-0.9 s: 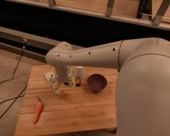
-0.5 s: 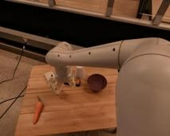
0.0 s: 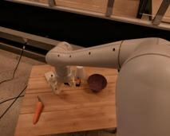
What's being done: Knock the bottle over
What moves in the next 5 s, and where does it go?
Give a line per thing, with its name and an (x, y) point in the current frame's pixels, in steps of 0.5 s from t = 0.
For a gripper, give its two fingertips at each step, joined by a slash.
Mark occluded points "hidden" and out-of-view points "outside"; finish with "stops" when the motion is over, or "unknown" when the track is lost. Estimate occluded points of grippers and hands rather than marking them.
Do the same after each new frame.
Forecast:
clear plastic bottle: (55, 85) (55, 85) (55, 85) (55, 85) (55, 85) (55, 85) (55, 85) (55, 85) (55, 85) (52, 85) (50, 84)
robot's right gripper: (59, 90)/(75, 88) (59, 90)/(75, 88) (59, 90)/(75, 88) (59, 90)/(75, 88) (59, 90)/(75, 88) (59, 90)/(75, 88) (59, 90)/(75, 88) (61, 89)/(77, 87) (63, 85)/(78, 81) (57, 82)/(71, 78) (51, 81)/(66, 80)

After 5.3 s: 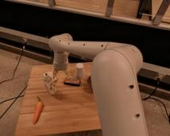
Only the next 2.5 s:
robot's right gripper: (53, 80)/(69, 79) (54, 79)/(69, 77) (52, 79)/(68, 76) (50, 80)/(63, 78) (51, 81)/(52, 80) (45, 80)/(46, 79)

